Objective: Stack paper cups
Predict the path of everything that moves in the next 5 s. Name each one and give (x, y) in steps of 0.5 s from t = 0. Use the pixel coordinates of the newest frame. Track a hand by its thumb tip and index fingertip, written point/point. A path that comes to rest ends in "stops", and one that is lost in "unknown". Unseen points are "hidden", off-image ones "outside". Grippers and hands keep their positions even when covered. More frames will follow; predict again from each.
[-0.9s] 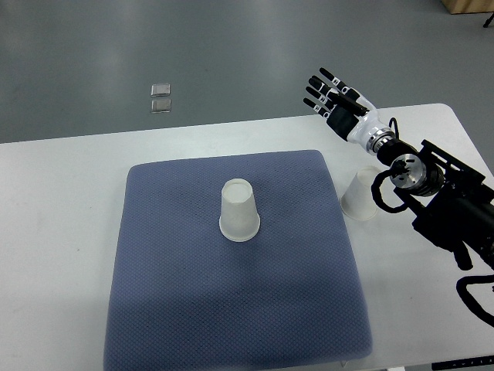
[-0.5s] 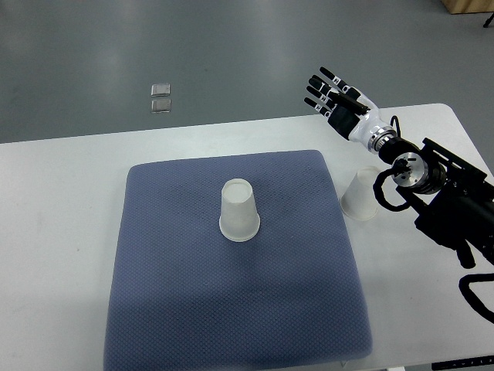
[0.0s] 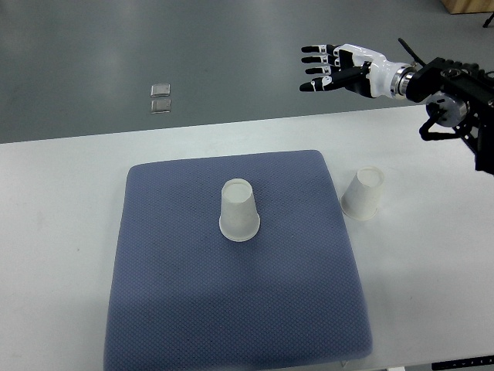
white paper cup: (362, 194) (362, 194) (362, 194) (362, 194) (362, 194) (362, 194) (362, 194) (369, 185) (365, 115) (342, 47) (262, 129)
black and white robot hand: (301, 88)/(303, 49) (377, 109)/(341, 78) (400, 116)/(345, 84) (394, 166)/(347, 138) (379, 180)/(342, 149) (380, 192)/(347, 160) (379, 198)/(352, 173) (383, 186)/(360, 166) (382, 111)/(354, 91) (366, 40)/(331, 16) (279, 123)/(245, 102)

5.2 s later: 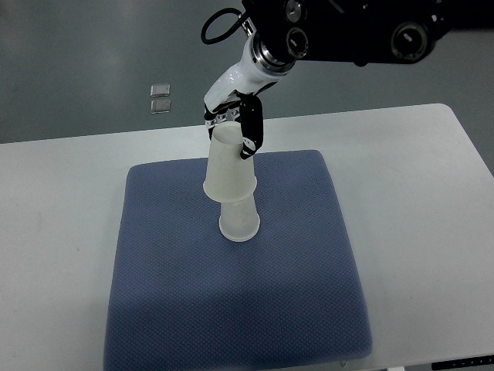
white paper cup: (230, 163) (231, 165) (241, 168) (243, 176) (241, 191) (239, 206) stops
black and white robot hand: (243, 157)/(211, 138) (244, 161)/(213, 142) (255, 164)/(224, 146) (259, 167)/(228, 150) (257, 170)/(223, 151) (254, 172)/(219, 151) (212, 166)/(177, 137) (213, 76)/(193, 45) (270, 20)/(250, 1) (306, 36)/(292, 10) (310, 60)/(294, 35)

